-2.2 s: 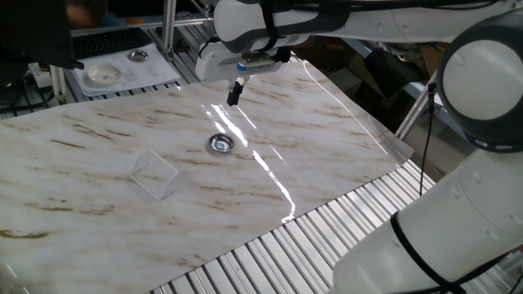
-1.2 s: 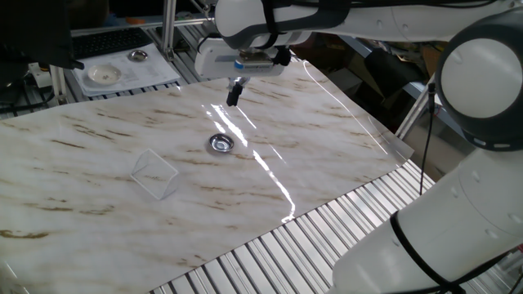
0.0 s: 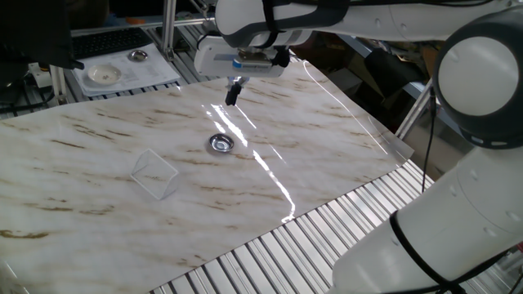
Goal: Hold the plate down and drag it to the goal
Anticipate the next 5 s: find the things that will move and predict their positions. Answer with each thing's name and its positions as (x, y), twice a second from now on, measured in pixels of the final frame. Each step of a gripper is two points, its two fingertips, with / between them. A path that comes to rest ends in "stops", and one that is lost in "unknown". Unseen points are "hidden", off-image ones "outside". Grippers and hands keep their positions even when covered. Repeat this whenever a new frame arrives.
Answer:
gripper: (230, 105)/(230, 105) (229, 103)/(229, 103) (229, 104)/(229, 104) (228, 105)/(228, 105) (225, 108)/(225, 108) (225, 108)/(225, 108) (227, 110)/(227, 110) (227, 109)/(227, 109) (228, 110)/(228, 110) (232, 116)/(232, 116) (238, 118)/(238, 118)

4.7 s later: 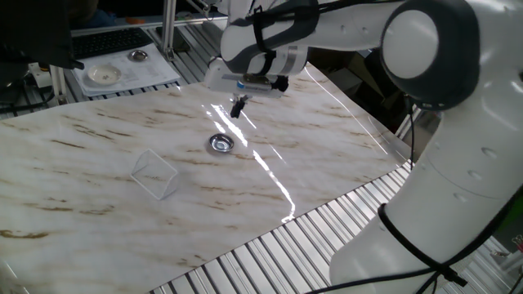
gripper: (234, 117)/(234, 117) (239, 119)/(239, 119) (240, 121)/(240, 121) (239, 126)/(239, 126) (238, 130)/(238, 130) (238, 131)/(238, 131) (238, 132)/(238, 132) (239, 133)/(239, 133) (237, 135)/(237, 135) (236, 137)/(236, 137) (233, 139)/(233, 139)

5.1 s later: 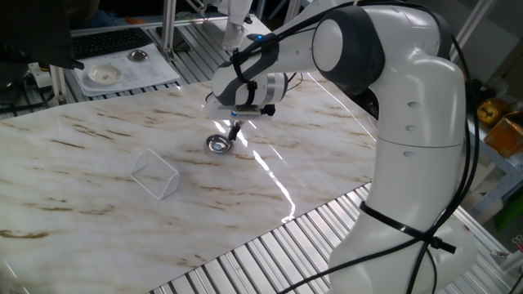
small shiny metal plate: (218, 144) (214, 145) (212, 145) (208, 146) (203, 147) (201, 148) (201, 148) (201, 148) (200, 148) (199, 148) (195, 149)
gripper: (231, 140)/(231, 140) (228, 142)/(228, 142) (226, 142)/(226, 142) (220, 145)/(220, 145) (217, 145)/(217, 145) (217, 146)/(217, 146) (217, 145)/(217, 145) (216, 145)/(216, 145) (214, 145)/(214, 145) (212, 143)/(212, 143) (204, 142)/(204, 142)

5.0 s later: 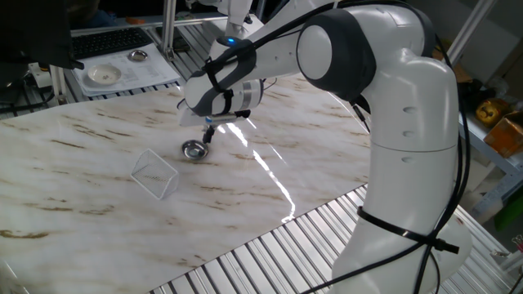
small shiny metal plate: (195, 149) (190, 152) (190, 152) (188, 151) (188, 151) (188, 151) (186, 153) (183, 155) (177, 159) stops
gripper: (206, 142)/(206, 142) (200, 145)/(200, 145) (197, 144)/(197, 144) (197, 141)/(197, 141) (196, 140)/(196, 140) (197, 142)/(197, 142) (197, 146)/(197, 146) (194, 148)/(194, 148) (190, 153)/(190, 153) (189, 152)/(189, 152) (191, 148)/(191, 148)

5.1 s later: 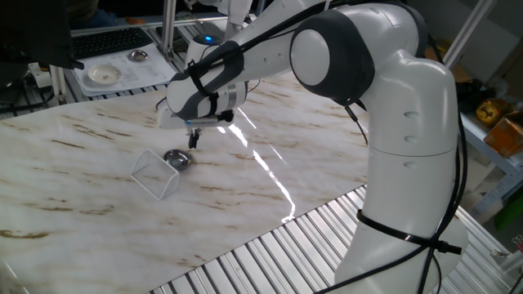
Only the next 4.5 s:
small shiny metal plate: (177, 159) (176, 160) (172, 162) (164, 166) (160, 169) (155, 171) stops
gripper: (192, 148)/(192, 148) (191, 152)/(191, 152) (185, 157)/(185, 157) (181, 162)/(181, 162) (177, 165)/(177, 165) (174, 168)/(174, 168) (174, 168)/(174, 168) (175, 163)/(175, 163) (185, 151)/(185, 151) (190, 147)/(190, 147)

